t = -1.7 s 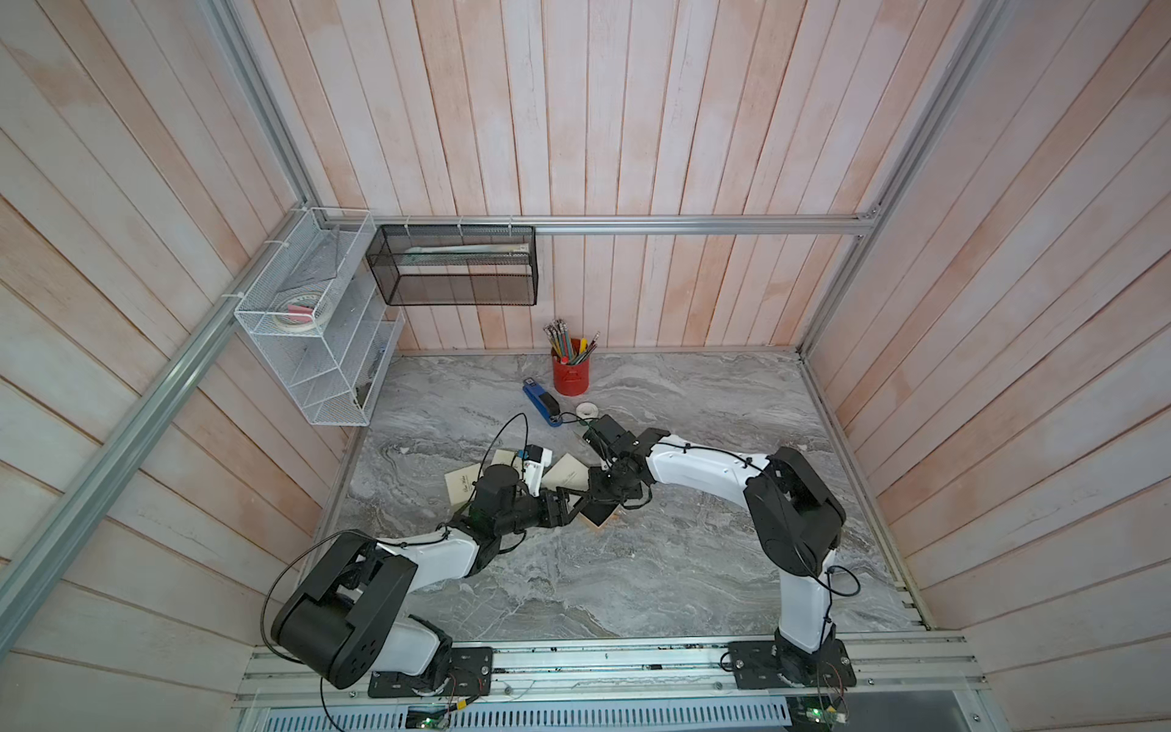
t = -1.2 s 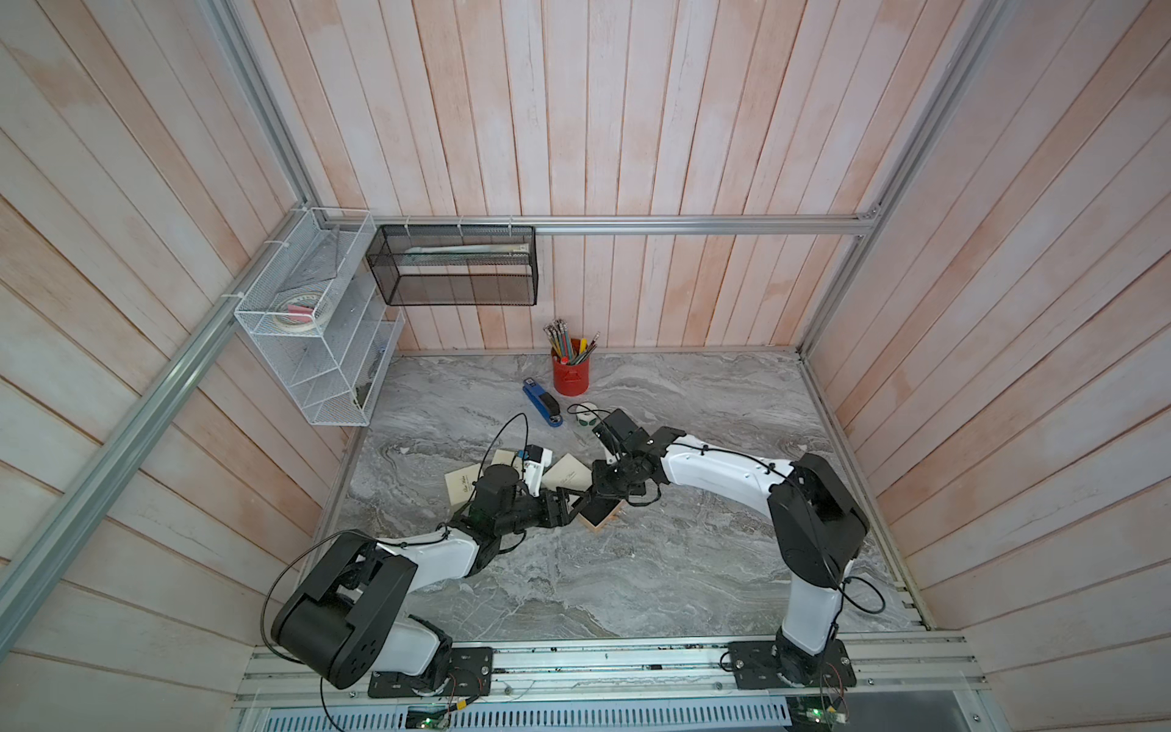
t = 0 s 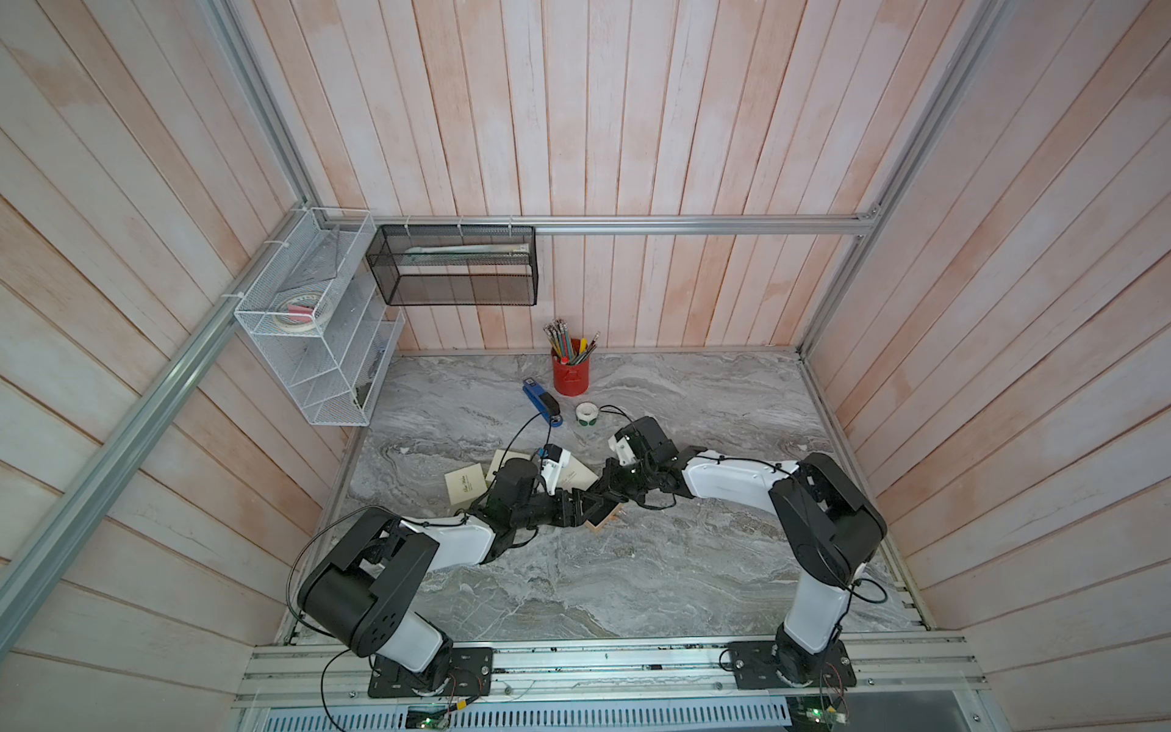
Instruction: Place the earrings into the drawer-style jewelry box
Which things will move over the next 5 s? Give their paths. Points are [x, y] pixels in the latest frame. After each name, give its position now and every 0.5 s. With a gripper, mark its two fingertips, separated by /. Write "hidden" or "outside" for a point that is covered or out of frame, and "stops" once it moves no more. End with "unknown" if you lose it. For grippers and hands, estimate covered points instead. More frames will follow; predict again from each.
robot's left gripper: [581, 499]/[602, 502] [582, 501]/[602, 503] [582, 500]/[603, 502] [583, 499]/[603, 502] [583, 497]/[603, 500] [582, 500]/[603, 502] [582, 500]/[603, 502] [582, 500]/[603, 502] [574, 473]/[599, 476] [562, 485]/[590, 487] [551, 482]/[578, 481]
robot's right gripper: [593, 491]/[593, 491] [592, 494]/[592, 495] [596, 495]/[596, 495] [595, 492]/[599, 494] [599, 485]/[600, 485] [595, 489]/[595, 490] [599, 493]/[599, 493] [600, 492]/[600, 492] [630, 470]/[633, 470] [625, 491]/[627, 491] [604, 509]/[606, 508]

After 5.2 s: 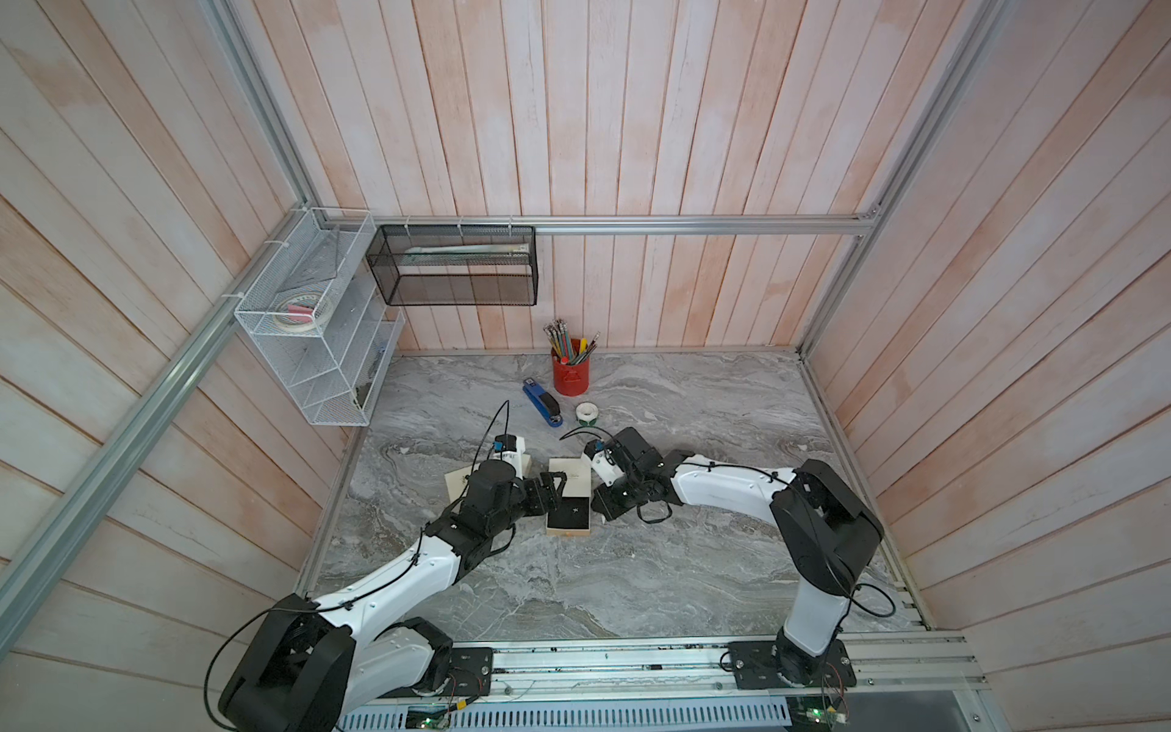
robot's left gripper: [534, 481]/[565, 477] [553, 494]/[584, 493] [563, 489]/[592, 491] [583, 509]/[609, 514] [583, 508]/[610, 511] [577, 504]/[604, 505] stops
robot's right gripper: [593, 507]/[597, 505] [619, 476]/[644, 460] [638, 477]/[646, 450] [640, 506]/[634, 490] [634, 515]/[626, 500] [625, 509]/[620, 499] [624, 511]/[619, 503] [624, 514]/[620, 506] stops

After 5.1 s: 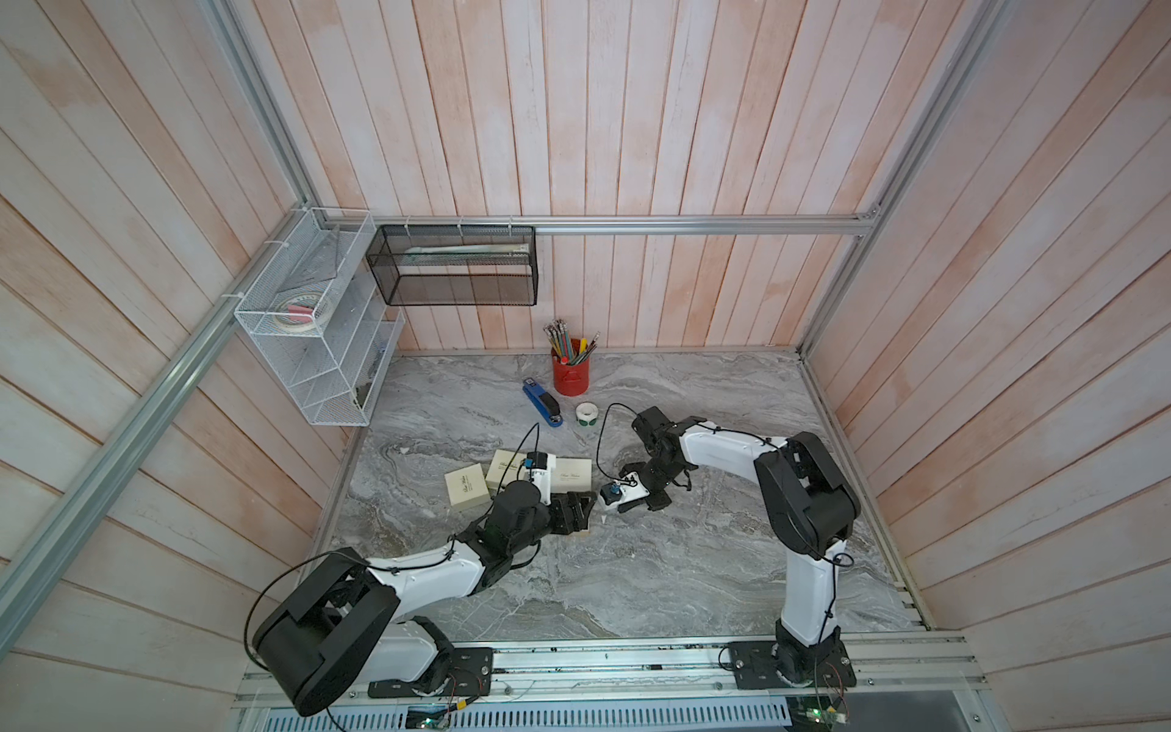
robot's left gripper: [569, 496]/[595, 496] [544, 479]/[570, 477] [535, 488]/[561, 485] [524, 502]/[545, 496] [531, 510]/[549, 503] stops
robot's right gripper: [621, 512]/[621, 512] [599, 495]/[599, 494] [575, 487]/[575, 486] [565, 500]/[565, 500] stops

